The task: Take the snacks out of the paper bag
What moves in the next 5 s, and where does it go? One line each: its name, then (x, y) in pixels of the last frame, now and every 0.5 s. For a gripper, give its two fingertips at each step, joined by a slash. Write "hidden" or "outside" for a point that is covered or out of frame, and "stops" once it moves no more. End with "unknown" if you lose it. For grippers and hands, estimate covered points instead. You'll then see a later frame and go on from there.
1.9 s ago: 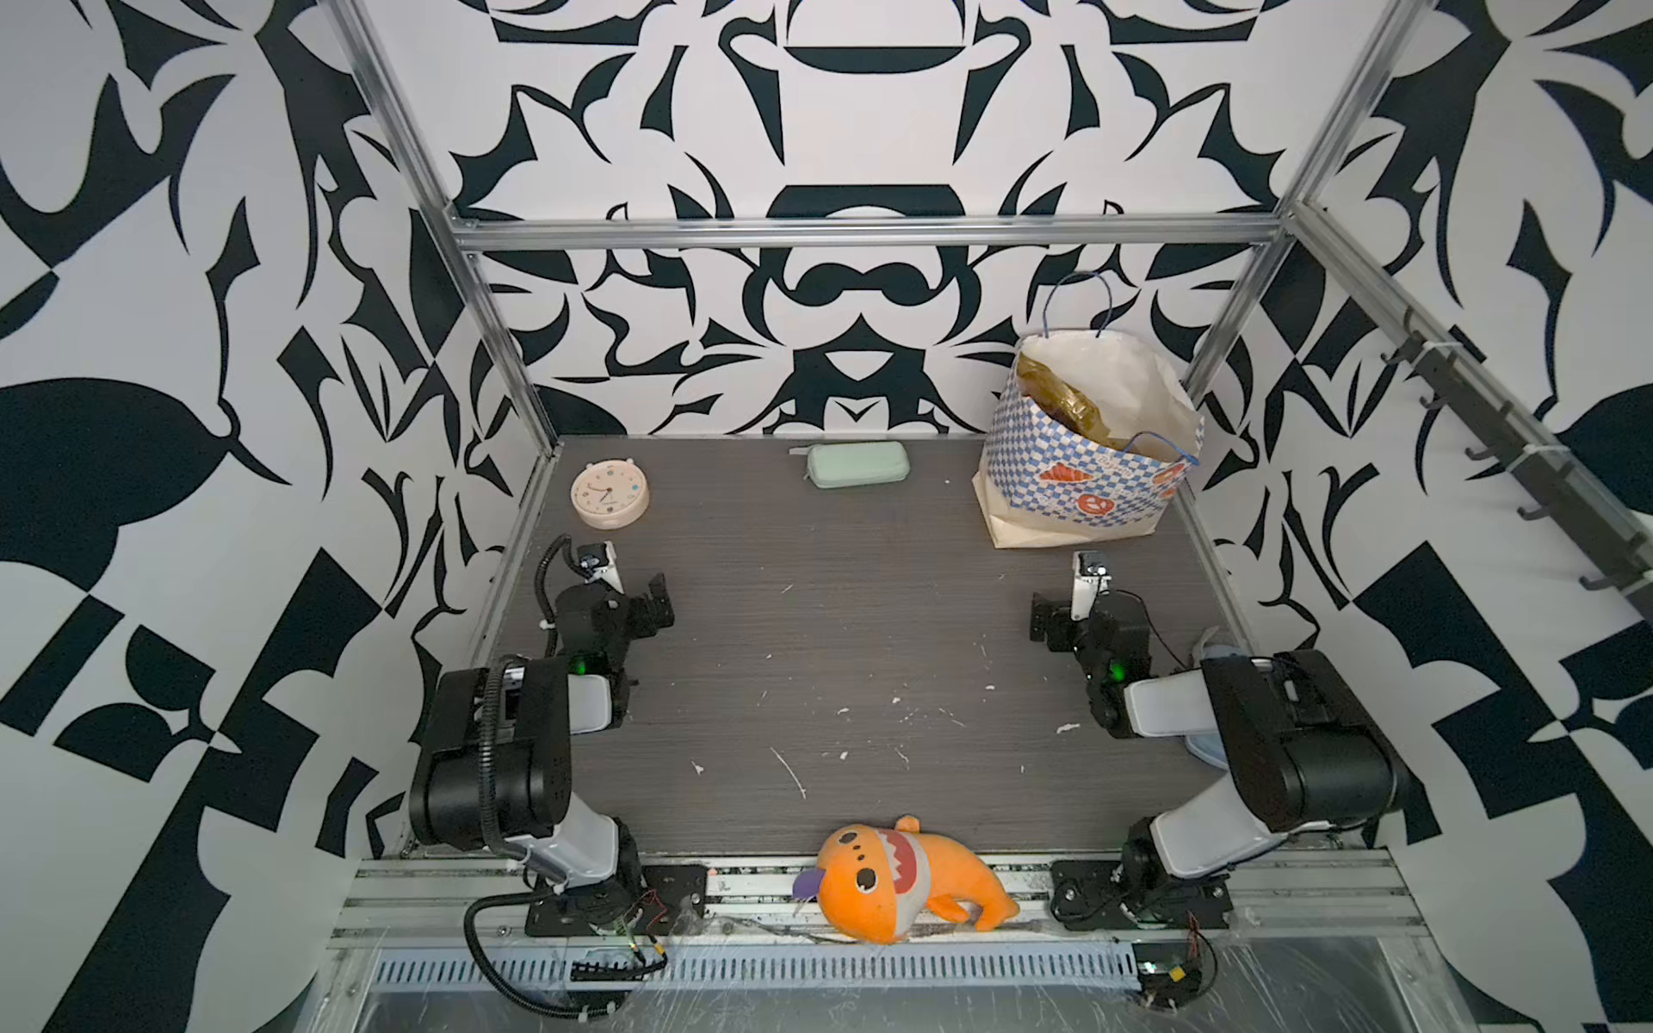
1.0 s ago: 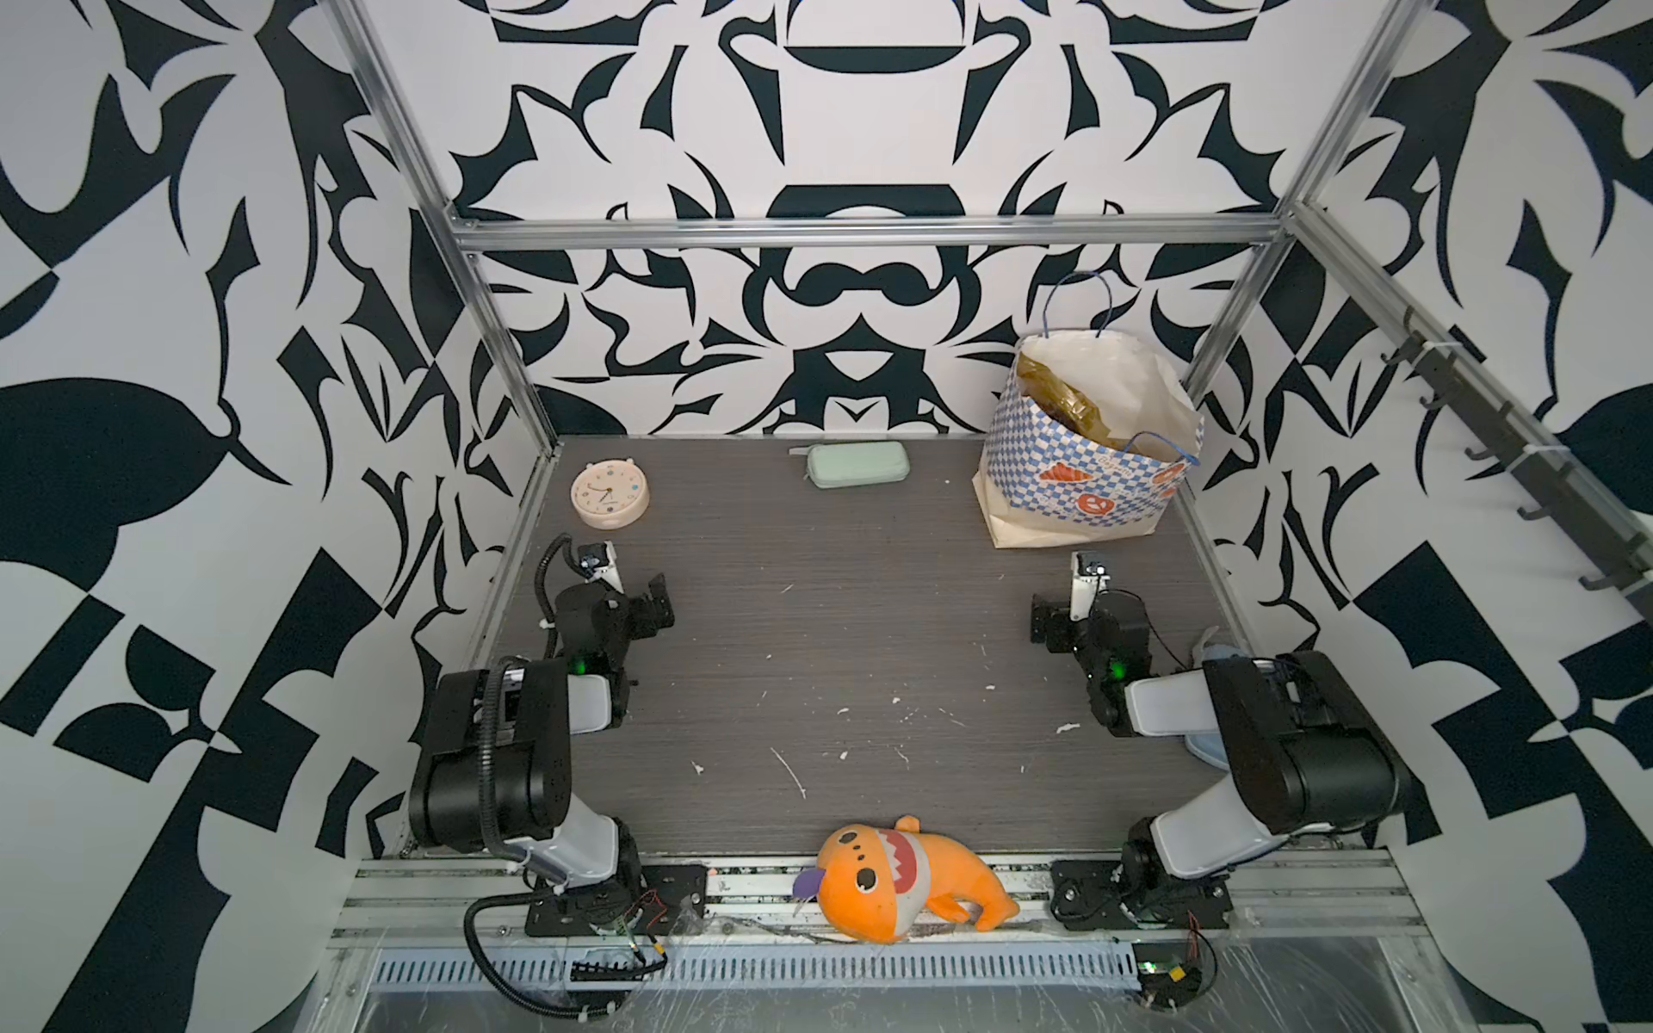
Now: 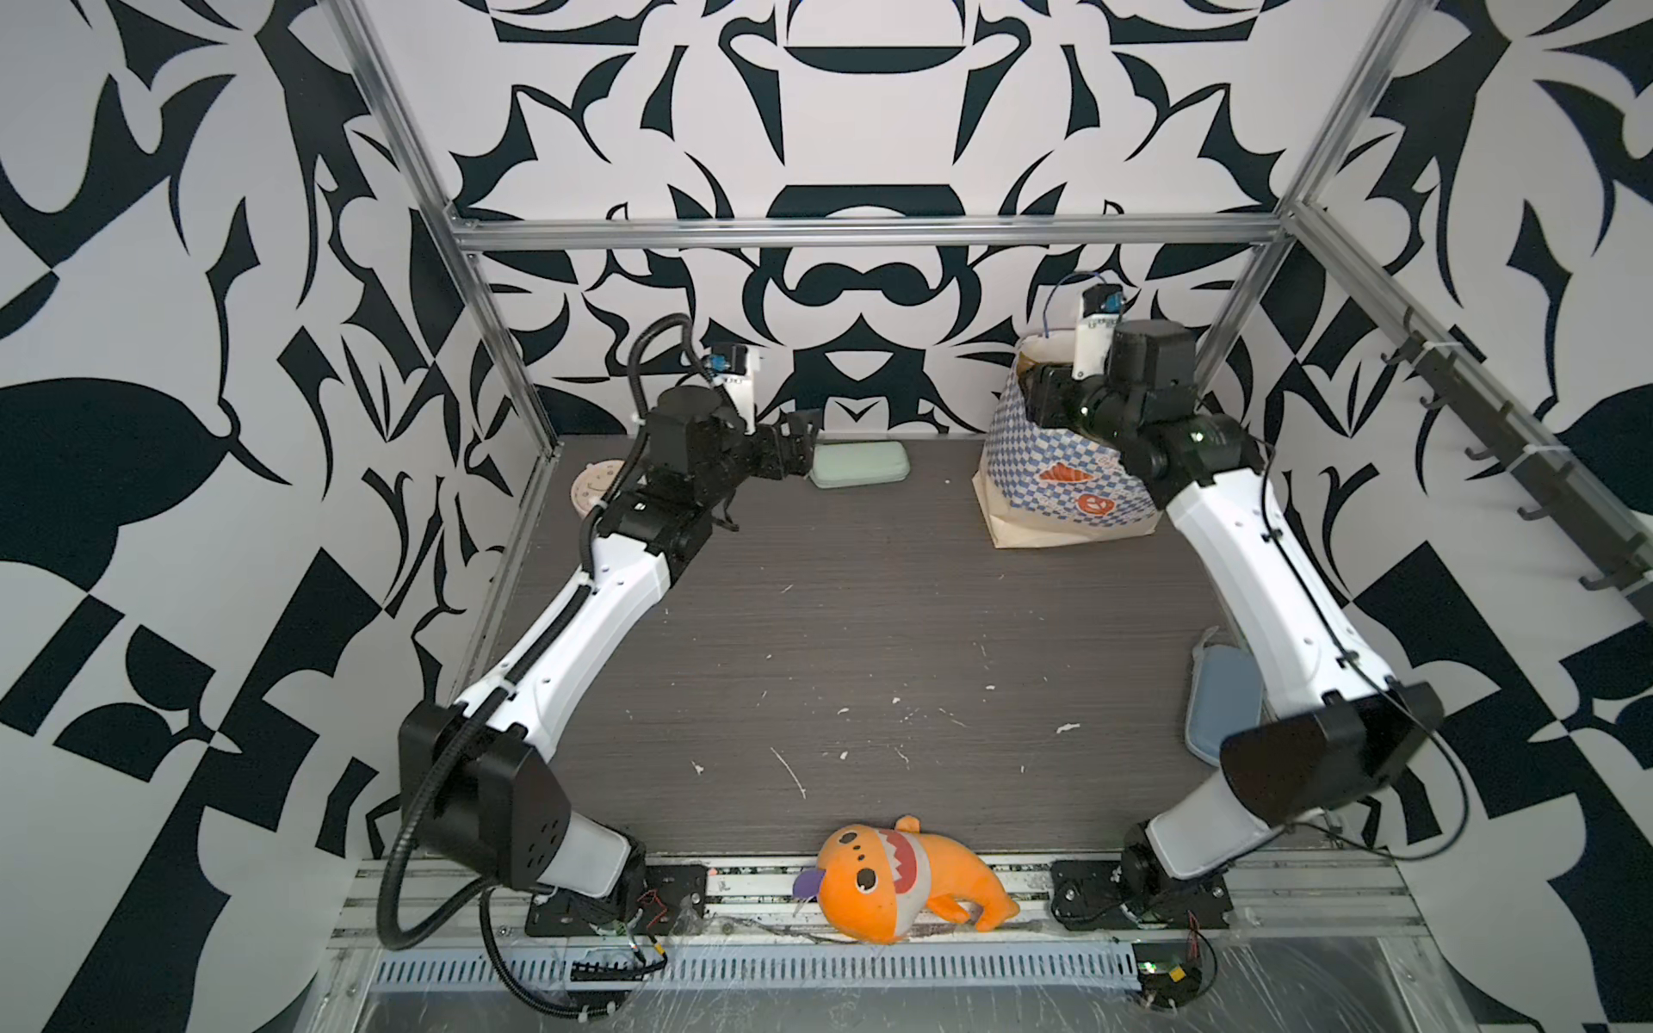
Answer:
checkered paper bag: (1087, 444) (1086, 444) (1085, 444) (1079, 446) (1058, 453) (1043, 458) (1038, 461) (1036, 462) (1036, 462) (1029, 465) (993, 478)
gold and red snack pouch: (1069, 424) (1068, 424) (1067, 424) (1067, 424) hidden (1018, 444) (1019, 446) (1019, 447) (1018, 447) (1010, 450) (975, 468)
robot's left gripper: (760, 408)/(822, 416) (816, 460)/(873, 473) (814, 467)/(871, 479) (810, 469)/(868, 481) (788, 476)/(850, 487) (746, 477)/(814, 483) (746, 472)/(814, 479) (769, 469)/(834, 479) (769, 470)/(834, 480) (755, 474)/(821, 480) (730, 478)/(799, 481)
robot's right gripper: (1023, 377)/(1066, 376) (1015, 423)/(1046, 422) (1023, 428)/(1030, 428) (1022, 429)/(1028, 429) (996, 437)/(997, 437) (894, 453)/(895, 453) (898, 439)/(919, 432) (984, 413)/(1020, 408) (962, 444)/(983, 440) (957, 452)/(958, 451) (912, 464)/(913, 464)

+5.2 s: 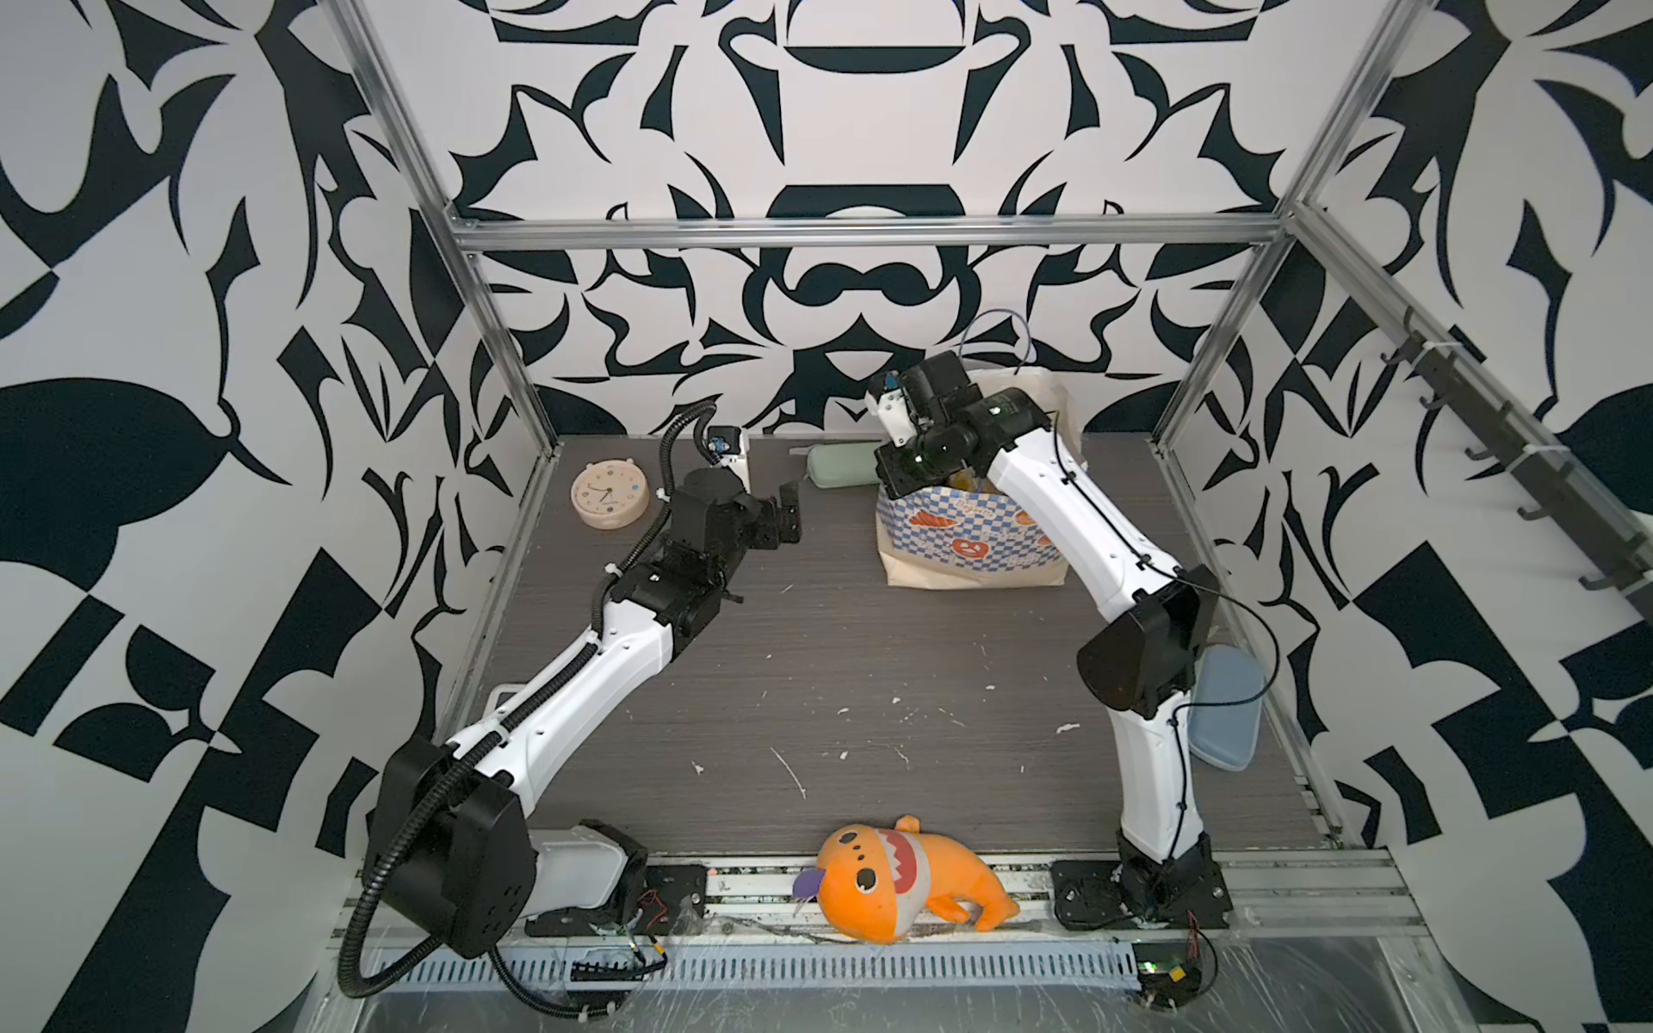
checkered paper bag: (979, 483) (899, 506) (855, 516) (839, 522) stops
gold and red snack pouch: (961, 475) (883, 506) (839, 516) (824, 522) (822, 522) (824, 523) (825, 515) (832, 509) stops
robot's left gripper: (723, 483)/(793, 485) (680, 479)/(754, 473) (644, 488)/(720, 475) (627, 482)/(704, 468) (652, 450)/(728, 446) (663, 469)/(737, 467) (665, 474)/(738, 472) stops
robot's right gripper: (879, 477)/(880, 477) (796, 498)/(797, 497) (738, 505)/(738, 505) (712, 476)/(736, 462) (778, 429)/(816, 412) (768, 509)/(805, 490) (796, 495)/(799, 494) (815, 478)/(816, 478) (835, 449)/(836, 448) (834, 449)/(834, 449) (849, 396)/(850, 396)

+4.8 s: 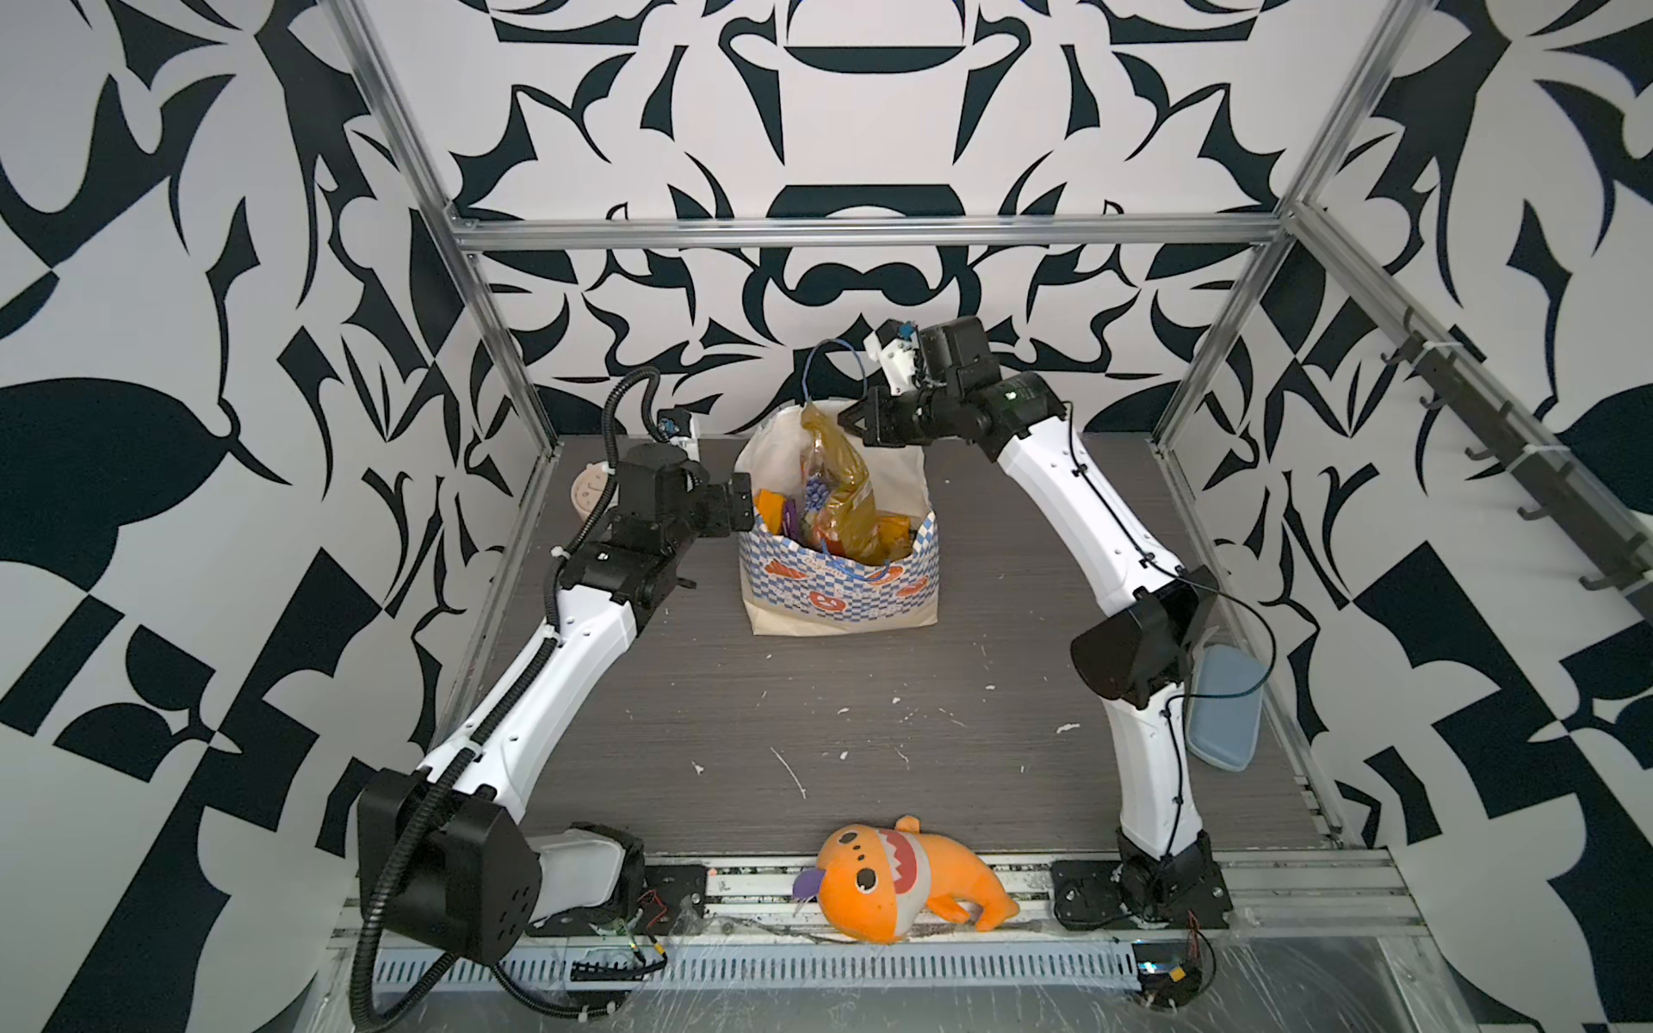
gold and red snack pouch: (839, 496) (821, 509) (824, 511) (837, 506) (842, 504) (849, 491) (837, 474) (865, 393) (1056, 302) (997, 467) (980, 467)
robot's right gripper: (842, 425)/(843, 425) (798, 447)/(844, 433) (772, 490)/(833, 456) (820, 485)/(847, 475) (831, 482)/(831, 481) (841, 446)/(841, 447) (824, 413)/(824, 413) (871, 333)/(872, 333) (1063, 241)/(1063, 242) (1008, 410)/(1009, 410) (983, 429)/(983, 430)

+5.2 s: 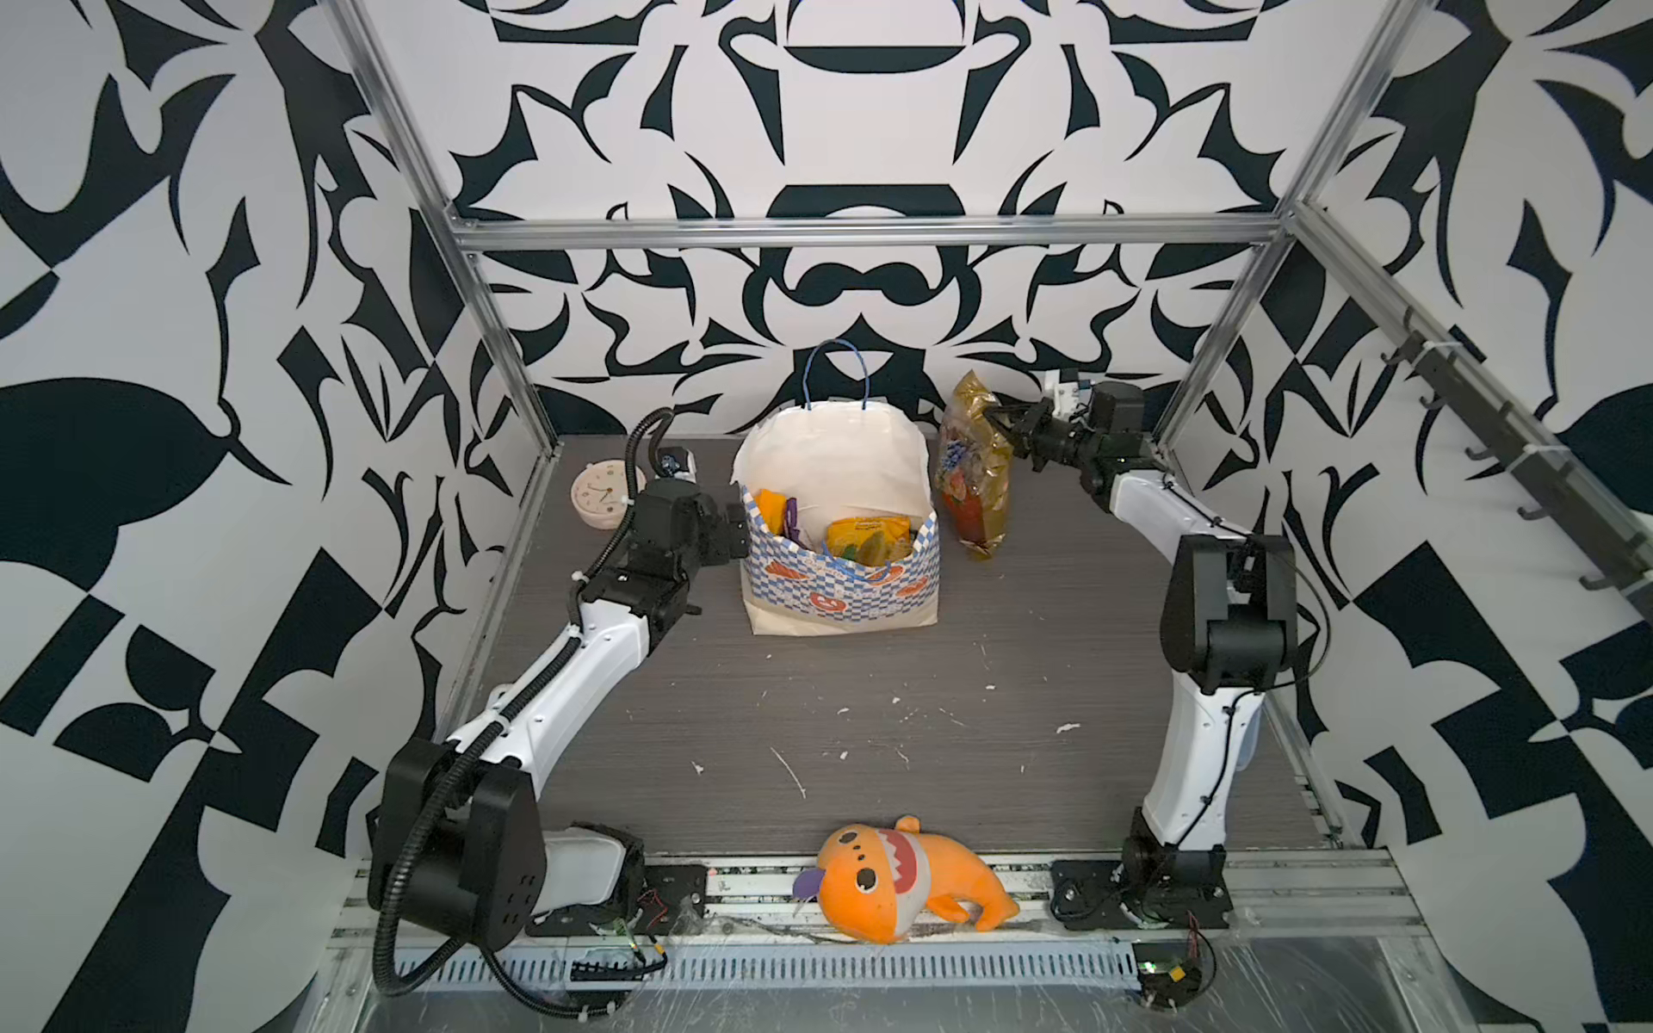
gold and red snack pouch: (974, 467) (1028, 488) (1045, 494) (1058, 506) (1066, 512) (1059, 500) (1055, 485) stops
robot's left gripper: (668, 516)/(736, 511) (673, 513)/(740, 507) (677, 508)/(744, 502) (681, 497)/(748, 492) (688, 483)/(755, 480) (693, 465)/(761, 463) (700, 414)/(769, 427) (725, 388)/(776, 410) (763, 405)/(795, 426) (798, 430)/(800, 432) (798, 433)/(798, 434)
robot's right gripper: (986, 417)/(986, 417) (1065, 463)/(1065, 464) (1083, 476)/(1098, 480) (1119, 449)/(1150, 456) (1101, 529)/(1127, 538) (1063, 568)/(1088, 575) (1037, 519)/(1061, 526) (984, 479)/(1009, 482) (963, 490)/(987, 491) (957, 488)/(979, 491) (978, 562)/(1002, 569)

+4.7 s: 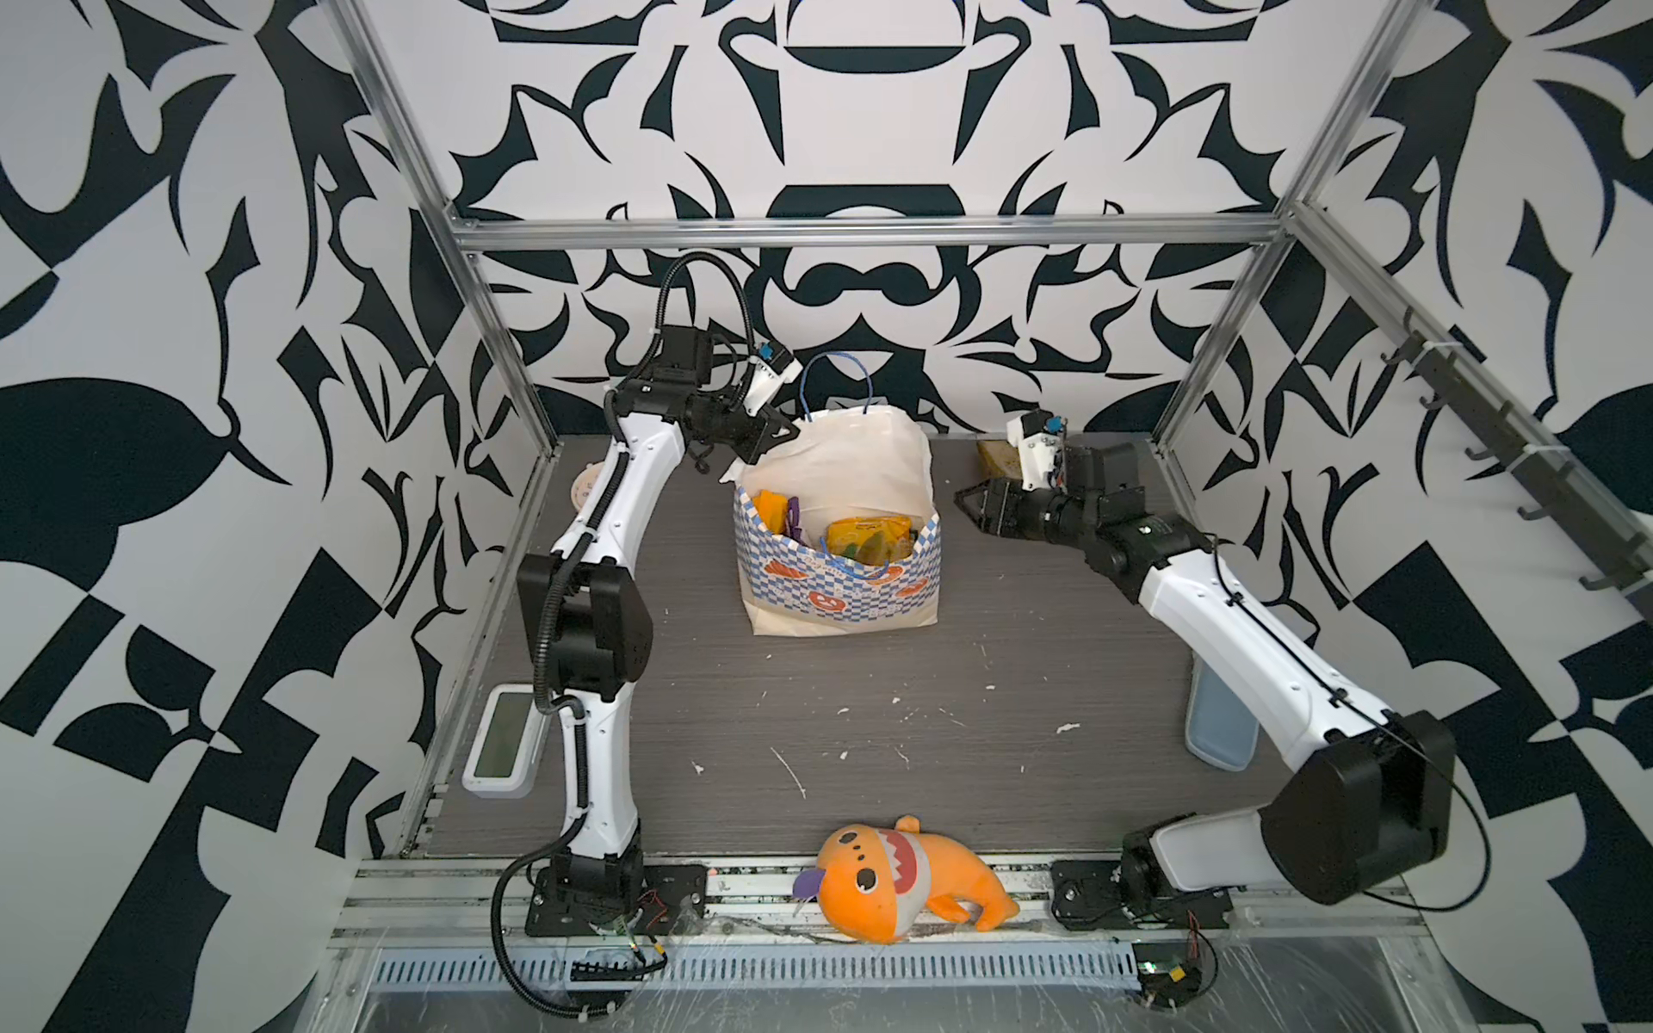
checkered paper bag: (837, 522) (837, 531) (809, 533) (778, 530) (806, 544) (845, 571) (865, 588) stops
purple candy packet: (793, 532) (795, 549) (768, 562) (742, 572) (767, 580) (799, 596) (814, 607) (814, 607) (816, 604) (819, 607) (831, 580)
robot's left gripper: (797, 431)/(797, 432) (794, 440)/(795, 440) (779, 479)/(780, 479) (743, 491)/(744, 492) (791, 503)/(792, 504) (812, 515)/(812, 515) (814, 519)/(815, 520) (811, 520)/(812, 520) stops
robot's right gripper: (956, 499)/(978, 502) (976, 660)/(994, 667) (878, 622)/(894, 628) (805, 585)/(819, 589) (927, 553)/(948, 554) (877, 525)/(893, 516) (821, 607)/(856, 598) (804, 604)/(833, 597) (806, 608)/(831, 602) (815, 610)/(815, 610) (821, 579)/(822, 579)

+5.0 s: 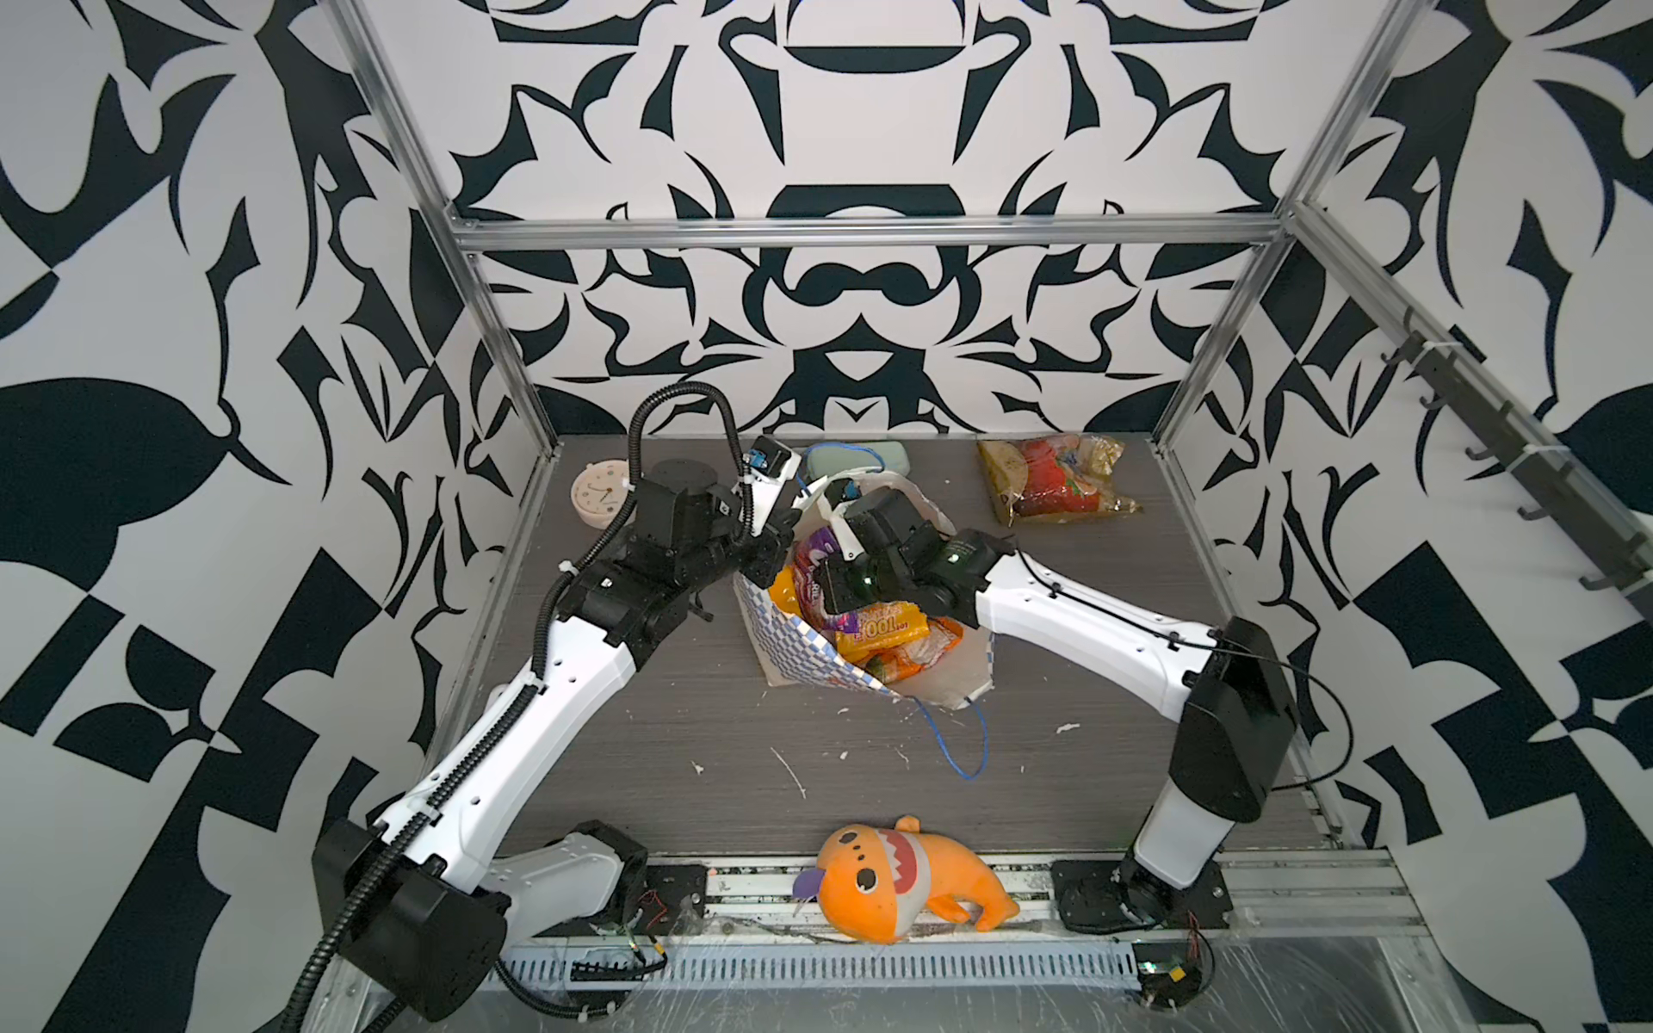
purple candy packet: (832, 578) (851, 561) (860, 553) (866, 540) (897, 519) (946, 494) (1002, 486) (1064, 491) (1052, 524) (1058, 547) (1081, 562)
robot's left gripper: (800, 514)/(800, 514) (799, 515)/(799, 515) (796, 512)/(797, 513) (785, 504)/(786, 504) (772, 496)/(773, 496) (762, 494)/(764, 495) (755, 494)/(756, 495) stops
robot's right gripper: (822, 577)/(823, 577) (851, 555)/(851, 555) (852, 548)/(852, 547) (848, 546)/(849, 546) (906, 498)/(906, 498) (950, 472)/(950, 472) (989, 445)/(990, 445) (1061, 476)/(1062, 477) (1033, 519)/(1033, 519) (1055, 541)/(1055, 541) (1101, 550)/(1107, 551)

